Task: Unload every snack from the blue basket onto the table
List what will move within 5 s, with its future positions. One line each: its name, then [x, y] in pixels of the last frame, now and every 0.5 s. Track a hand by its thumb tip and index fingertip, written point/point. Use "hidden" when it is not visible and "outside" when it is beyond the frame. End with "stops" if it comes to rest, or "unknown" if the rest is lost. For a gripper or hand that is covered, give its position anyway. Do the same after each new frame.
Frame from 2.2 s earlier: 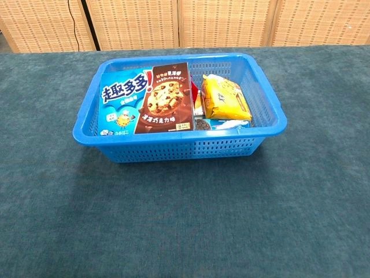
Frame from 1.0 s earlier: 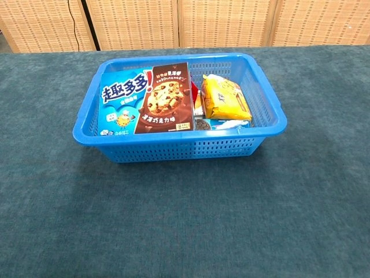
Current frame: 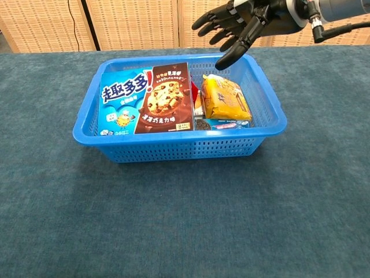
blue and brown cookie box: [147, 101] [147, 101] [147, 101] [144, 101] [143, 101] [143, 100] [150, 95] [189, 55] [256, 16] [291, 28] [292, 54]
right robot hand: [217, 67]/[193, 27] [223, 78]/[204, 53] [221, 79]/[203, 69] [204, 82]/[191, 77] [191, 85]/[184, 82] [183, 83]/[182, 84] [186, 73]/[188, 77] [216, 14]/[217, 17] outside [330, 0]/[332, 0] outside

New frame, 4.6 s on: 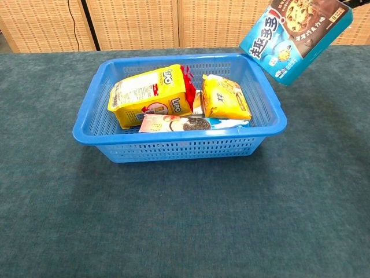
blue and brown cookie box: [297, 33] [291, 59] [288, 74] stops
yellow and red Lipo bag: [151, 97] [151, 97] [151, 97] [151, 97] [151, 97] [151, 97] [151, 101] [152, 75] [103, 32] [72, 60] [74, 88]
left robot hand: outside outside outside outside [72, 93]/[97, 22] [134, 108]/[152, 49] [148, 116]/[162, 70] [153, 85]/[157, 40] [105, 36]/[107, 6] [71, 60]/[73, 26] [33, 72]/[34, 17]

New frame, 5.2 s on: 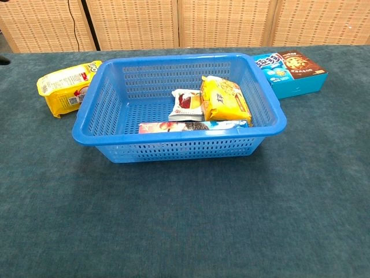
yellow cracker packet: [225, 100] [225, 100] [225, 100] [225, 100] [225, 100] [225, 100] [225, 92] [225, 57] [272, 6] [299, 76] [299, 133]
small white pastry packet: [189, 105] [189, 105] [189, 105] [189, 105] [189, 105] [188, 103] [186, 101] [182, 105] stops
right robot hand: outside [342, 55]/[306, 0] [260, 80]/[212, 14] [222, 101]/[179, 47] [221, 115]/[180, 70] [224, 119]/[191, 91] [222, 112]/[202, 97] [221, 73]/[200, 54] [268, 8]/[247, 0] [313, 52]/[283, 0] [256, 63]/[205, 0]

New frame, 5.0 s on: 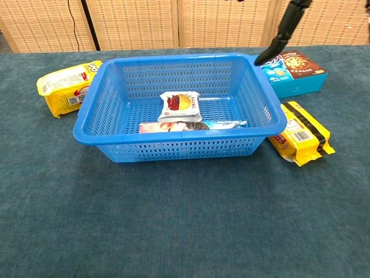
pink and blue Oreo box: [193, 131] [193, 131] [193, 131] [193, 131] [193, 131] [193, 132] [190, 123] [190, 120] [190, 120] [183, 114] [246, 1]
right robot hand: [256, 63]/[205, 0] [216, 92]/[169, 40] [215, 124]/[172, 87] [214, 133]/[170, 101] [212, 135]/[167, 103] [205, 137]/[160, 103] [193, 123]/[155, 80] [204, 127]/[159, 89] [203, 130]/[169, 105] [187, 122]/[168, 94] [243, 2]/[223, 0]

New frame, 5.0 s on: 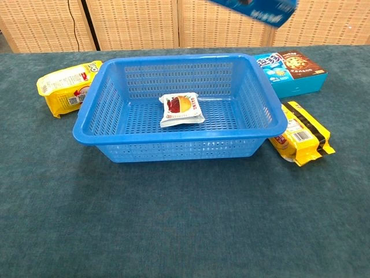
pink and blue Oreo box: [246, 1] [329, 17] [302, 79] [297, 93] stops
small white pastry packet: [182, 109] [182, 109] [182, 109] [182, 109] [182, 109] [182, 109] [182, 109] [182, 109] [179, 113] [178, 113] [149, 74]
left robot hand: outside outside outside outside [93, 69]/[122, 10] [170, 112]/[202, 51] [183, 117]/[201, 65] [191, 127]/[206, 80] [195, 131]/[207, 92] [196, 122]/[203, 96] [169, 75]/[173, 57]
right robot hand: [243, 2]/[223, 0] [328, 13]/[308, 0] [319, 50]/[301, 1] outside outside outside outside outside outside outside outside

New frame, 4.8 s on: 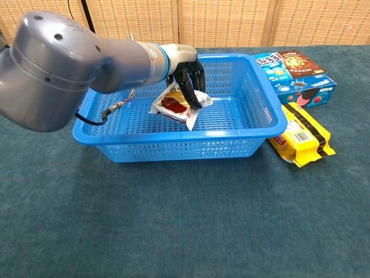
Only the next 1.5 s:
small white pastry packet: [180, 105] [103, 28] [24, 82] [51, 130]
left robot hand: [199, 108]/[203, 92] [124, 26]/[128, 6] [43, 82]/[55, 60] [28, 116]/[42, 49]

